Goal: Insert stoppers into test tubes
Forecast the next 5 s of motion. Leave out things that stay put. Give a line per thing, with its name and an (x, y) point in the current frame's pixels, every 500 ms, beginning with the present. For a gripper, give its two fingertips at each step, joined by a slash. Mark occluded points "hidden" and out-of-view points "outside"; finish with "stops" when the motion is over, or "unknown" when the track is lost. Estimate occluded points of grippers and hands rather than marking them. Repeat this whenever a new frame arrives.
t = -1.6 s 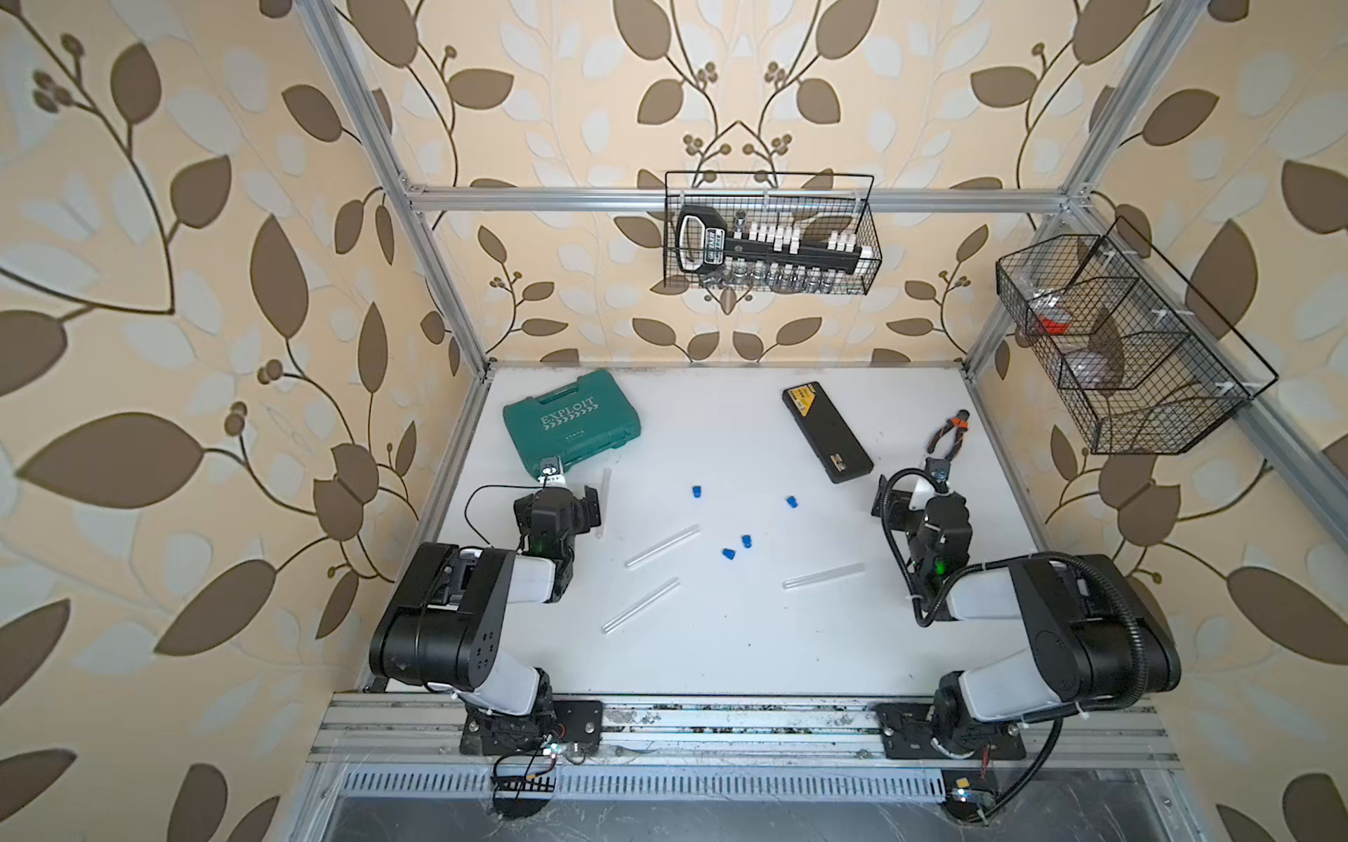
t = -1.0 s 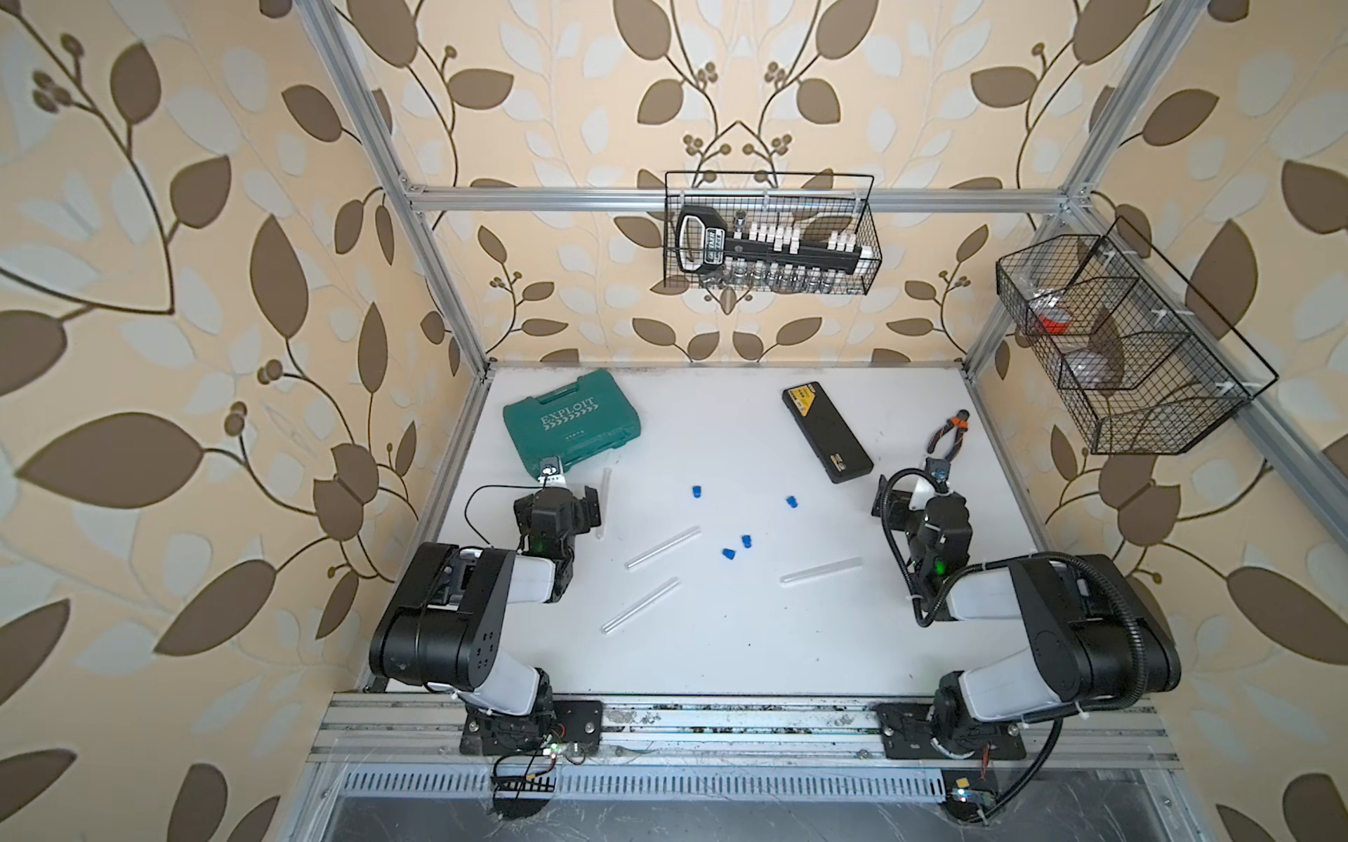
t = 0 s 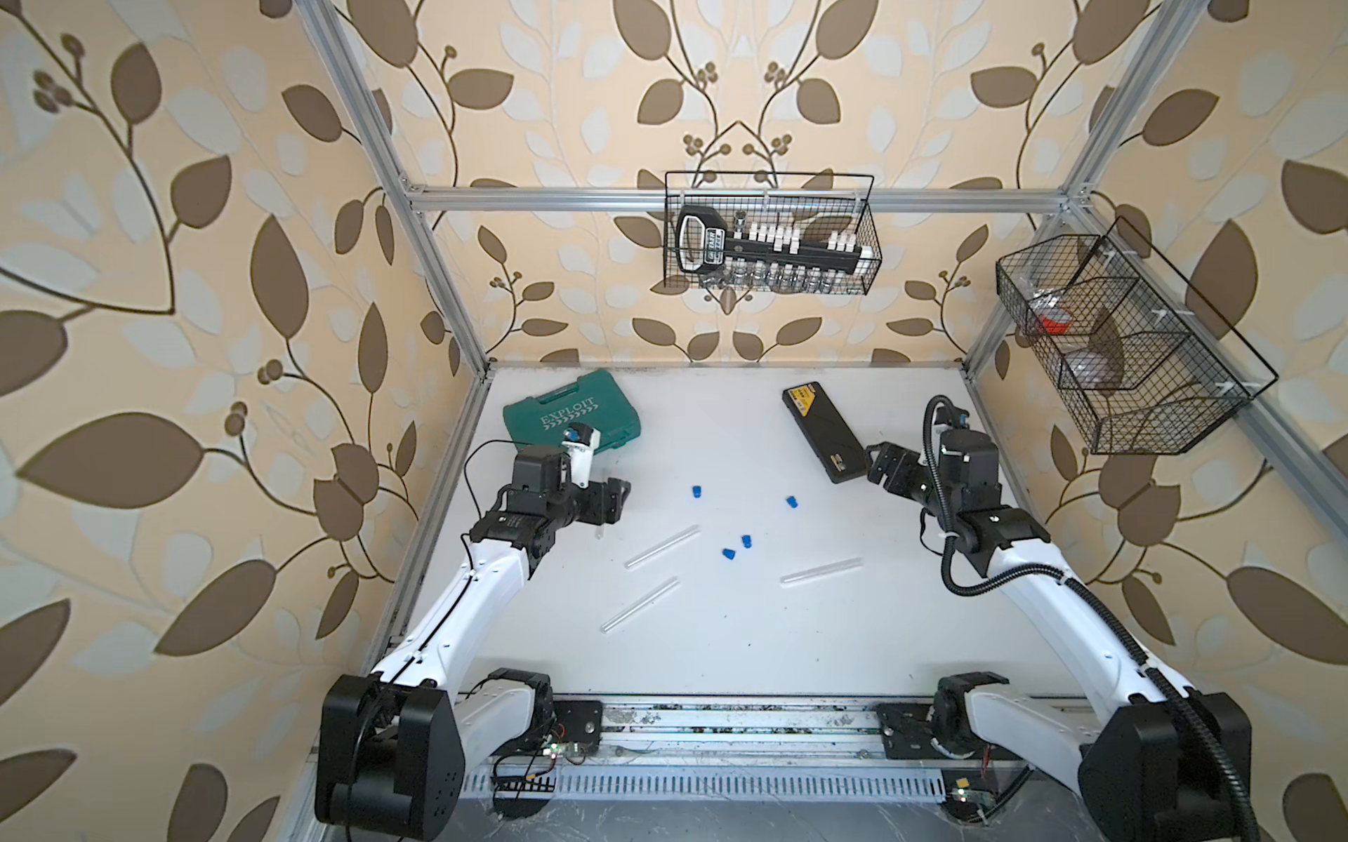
robot's left gripper: (589, 480)/(627, 487) (632, 555)/(654, 586) (628, 587)/(644, 615) (635, 589)/(644, 607) (634, 601)/(639, 612) (637, 603)/(638, 607) (646, 588)/(648, 592) (672, 582)/(673, 586) (682, 583)/(683, 588) stops
robot's right gripper: (868, 450)/(912, 465) (836, 504)/(879, 513) (846, 509)/(891, 517) (851, 510)/(897, 518) (853, 510)/(900, 518) (852, 510)/(900, 519) (837, 517)/(875, 524) (754, 551)/(779, 551) (716, 564)/(733, 565) (706, 569)/(717, 570) (705, 568)/(712, 570)

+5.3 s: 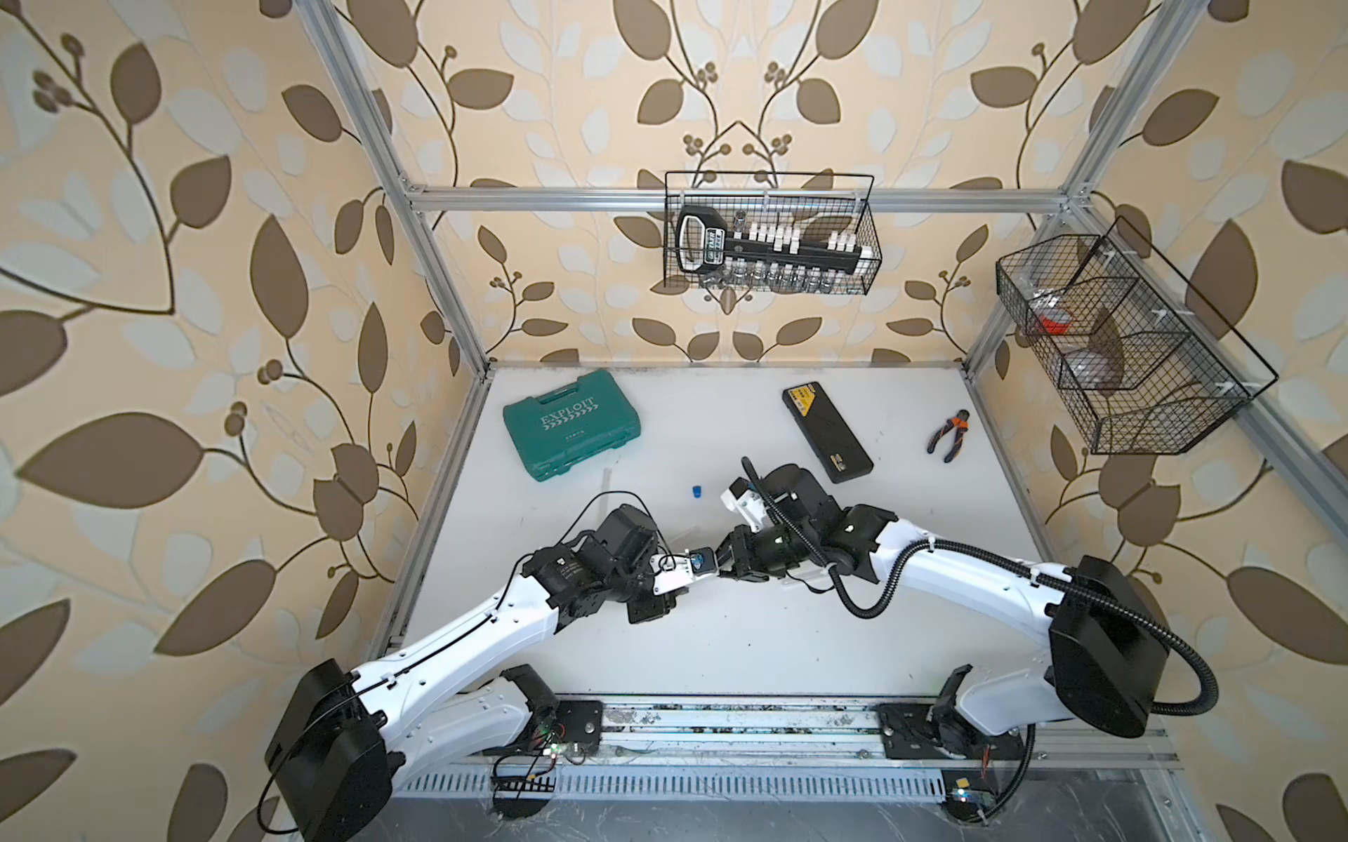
clear test tube: (663, 602) (666, 599) (670, 597) (671, 595) (672, 594) (670, 590) (648, 577) (630, 555) stops
robot's left gripper: (683, 583)/(684, 588) (681, 582)/(683, 590) (677, 570)/(683, 597) (683, 576)/(686, 591) (685, 582)/(686, 588) (680, 575)/(682, 581) (655, 555)/(657, 560) (630, 520)/(634, 524) stops
robot's right gripper: (704, 569)/(712, 571) (704, 572)/(708, 573) (710, 572)/(713, 573) (711, 569)/(714, 570) (711, 567)/(713, 569) (717, 544)/(734, 553) (768, 525)/(795, 510) (745, 550)/(754, 529) (731, 564)/(736, 545) stops

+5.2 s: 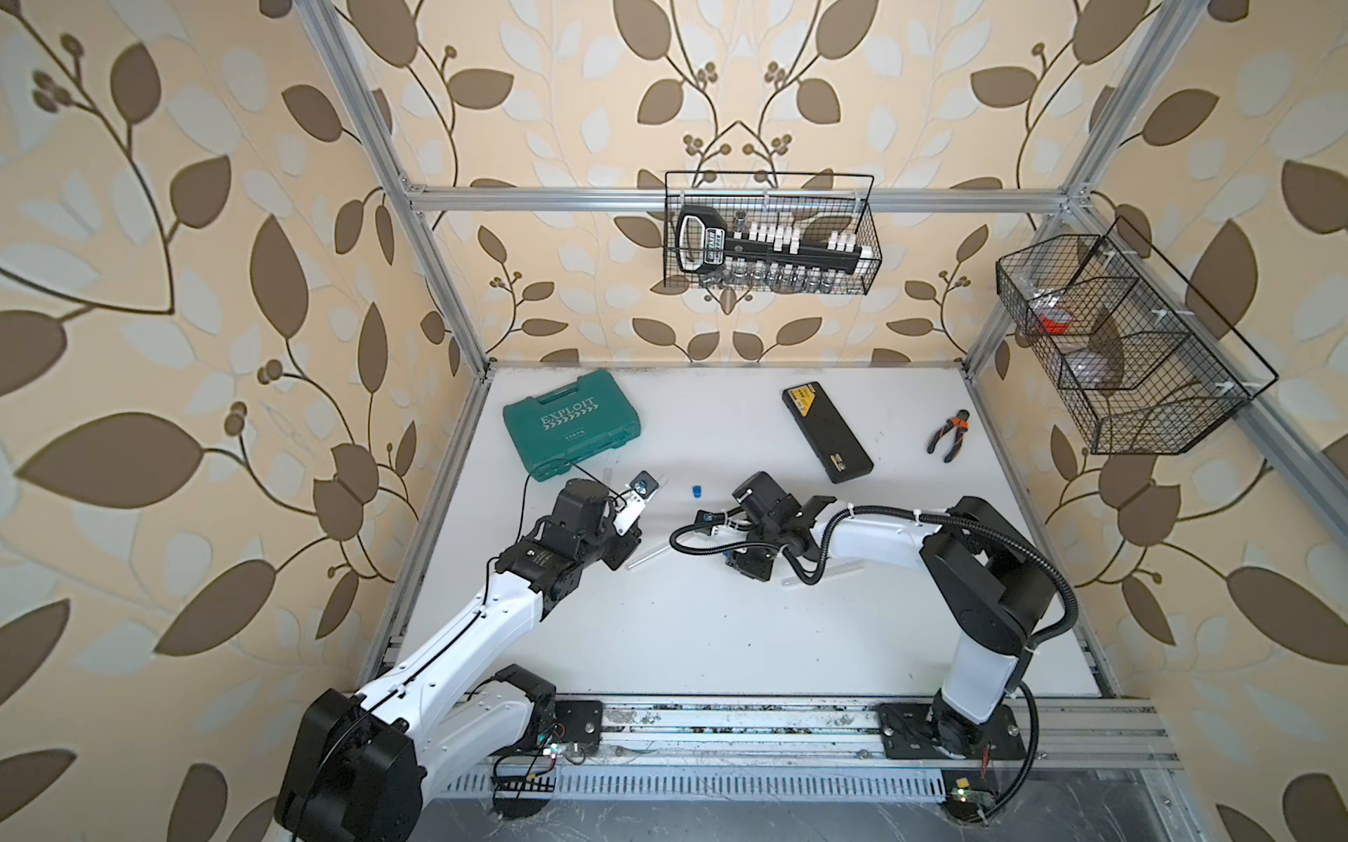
clear test tube: (628, 552) (628, 552) (629, 552) (646, 554) (676, 560) (689, 566) (685, 568) stops
blue stopper: (729, 554) (729, 554) (729, 554) hidden (762, 562) (750, 574) (734, 577) stops
robot's left gripper: (630, 513)/(634, 517) (630, 513)/(634, 517) (630, 513)/(634, 517) (639, 519)/(643, 523) (672, 556)/(672, 562) stops
robot's right gripper: (729, 563)/(732, 551) (728, 560)/(730, 551) (728, 558)/(729, 552) (734, 545)/(735, 540) (762, 567)/(764, 561) (747, 585)/(749, 579) (736, 586)/(737, 579) stops

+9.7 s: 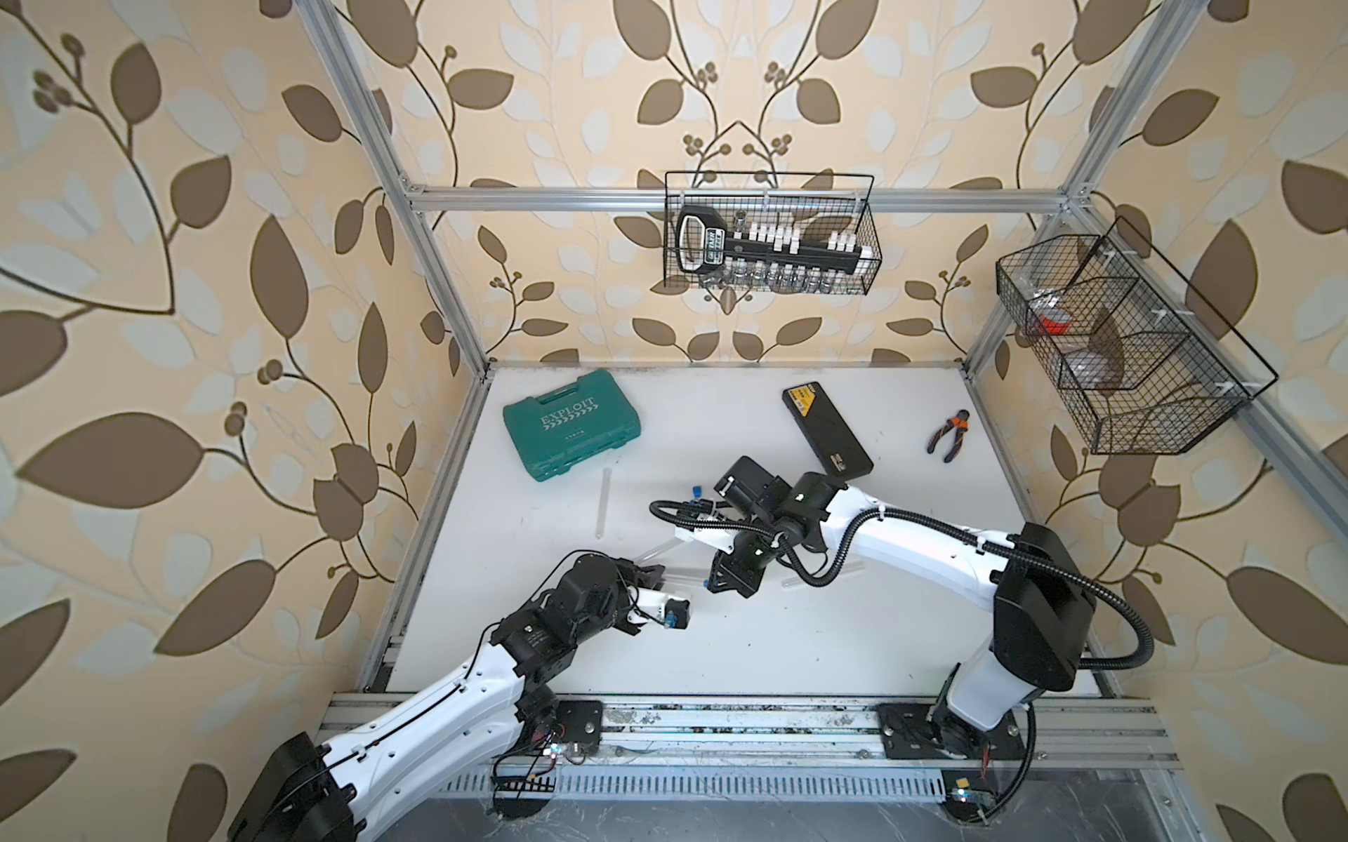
clear test tube: (668, 577) (668, 577) (678, 578) (707, 564) (721, 540) (725, 533) (728, 538) (729, 540) (729, 539) (724, 537) (687, 530)
blue stopper: (712, 581) (712, 582) (723, 583) (747, 553) (747, 507) (743, 492) (744, 499) (745, 502) (747, 500) (756, 502) (724, 505)
robot's left gripper: (665, 573)/(664, 578) (666, 574)/(666, 580) (700, 599)/(700, 604) (720, 572)/(721, 578) (728, 513)/(731, 518) (739, 521)/(741, 527) (740, 524)/(741, 529) (741, 530)/(743, 536) (744, 527)/(745, 533) (738, 525)/(740, 531) (683, 522)/(686, 526)
robot's right gripper: (708, 586)/(709, 584) (706, 587)/(707, 584) (671, 560)/(677, 547) (749, 471)/(762, 458) (774, 471)/(779, 486) (748, 485)/(750, 499) (744, 493)/(745, 505) (744, 497)/(745, 507) (748, 493)/(748, 501) (784, 464)/(778, 473) (814, 487)/(841, 494)

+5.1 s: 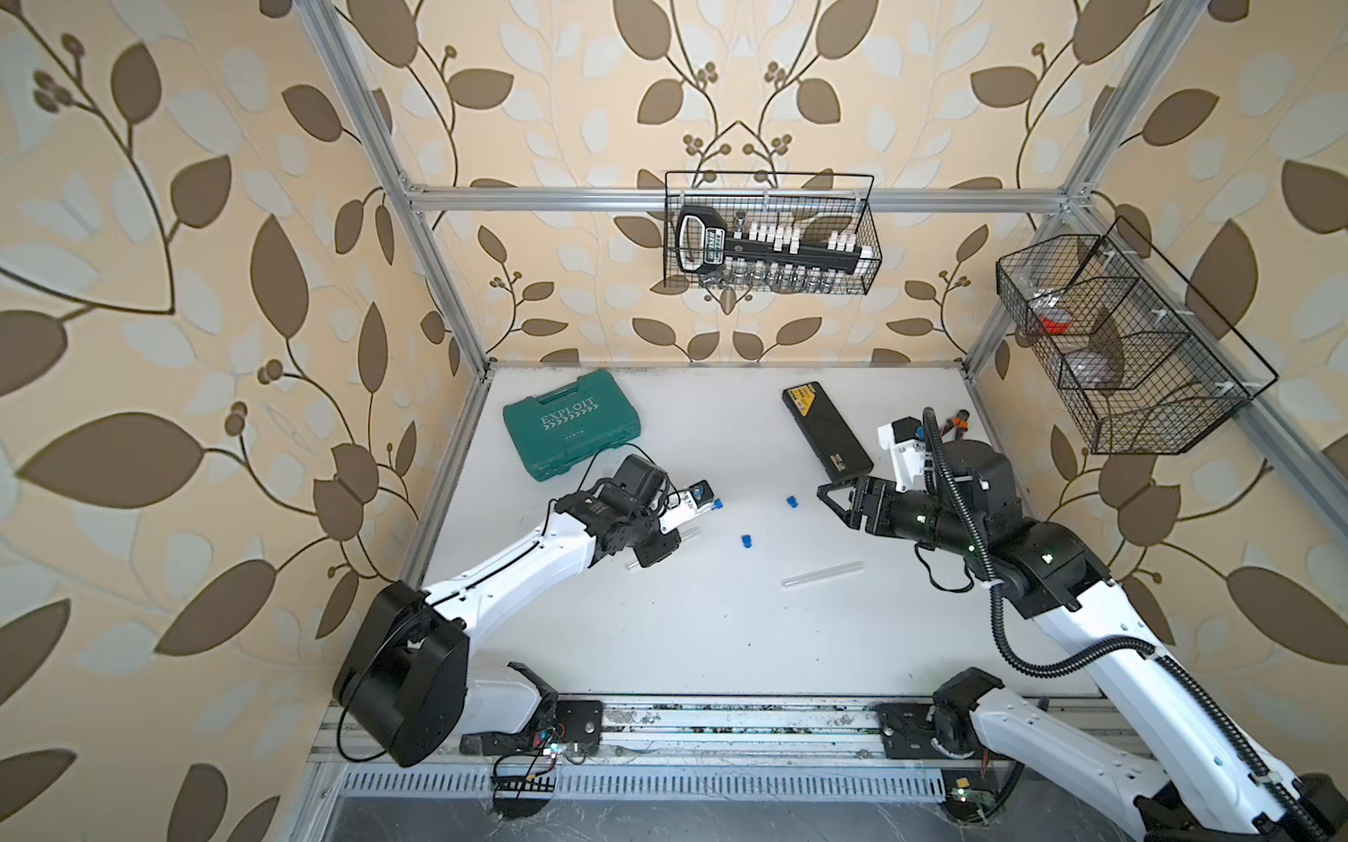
clear test tube: (678, 528) (659, 509) (649, 503) (647, 505) (647, 505) (647, 505) hidden hidden hidden (647, 505) (647, 505)
blue stopper: (716, 505) (689, 478) (676, 472) (670, 476) (670, 476) (670, 476) hidden hidden hidden hidden hidden
robot's left gripper: (671, 529)/(673, 534) (646, 506)/(649, 509) (649, 506)/(653, 509) (646, 509)/(651, 512) (642, 506)/(651, 511) (635, 488)/(646, 495) (636, 461)/(652, 472) (663, 531)/(670, 546) (667, 539)/(673, 551) stops
robot's right gripper: (820, 491)/(848, 497) (832, 502)/(861, 506) (827, 508)/(856, 512) (824, 512)/(853, 516) (823, 513)/(853, 517) (821, 516)/(850, 520) (817, 515)/(847, 519) stops

